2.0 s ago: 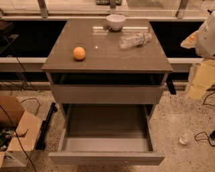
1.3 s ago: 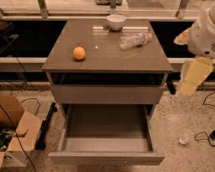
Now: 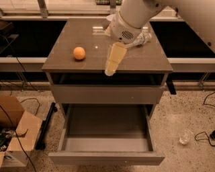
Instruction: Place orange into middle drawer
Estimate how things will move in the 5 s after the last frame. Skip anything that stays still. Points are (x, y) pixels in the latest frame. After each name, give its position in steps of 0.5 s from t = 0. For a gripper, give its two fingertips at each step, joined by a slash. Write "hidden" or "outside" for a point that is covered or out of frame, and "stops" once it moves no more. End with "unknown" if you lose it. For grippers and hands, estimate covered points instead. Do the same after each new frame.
robot gripper with yellow fingers: (109, 73)/(105, 33) (106, 73)/(104, 35) (97, 71)/(99, 36) (91, 68)/(95, 36) (86, 68)/(91, 39) (84, 70)/(88, 42) (82, 69)/(85, 41) (79, 68)/(83, 40) (77, 66)/(80, 41) (77, 63)/(80, 44) (79, 58)/(81, 47)

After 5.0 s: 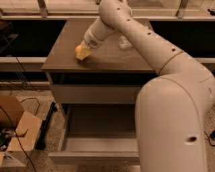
orange: (81, 51) (86, 52) (96, 59) (110, 76) (122, 97) (123, 101) (123, 103) (125, 111) (127, 118) (127, 127) (128, 136)
robot gripper with yellow fingers: (79, 58)/(81, 47) (83, 59)/(86, 47) (92, 67)/(95, 54) (106, 85)/(109, 72) (118, 105)/(120, 93) (119, 108)/(121, 97) (119, 110)/(121, 100) (121, 117)/(123, 107) (123, 124)/(124, 115) (123, 132)/(125, 124) (123, 140)/(125, 133)

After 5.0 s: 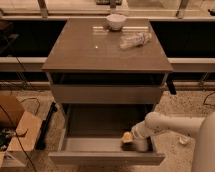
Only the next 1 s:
orange: (128, 136) (131, 138) (136, 145)
robot gripper with yellow fingers: (123, 140)/(125, 133) (124, 141)/(128, 133) (120, 143)/(130, 132)

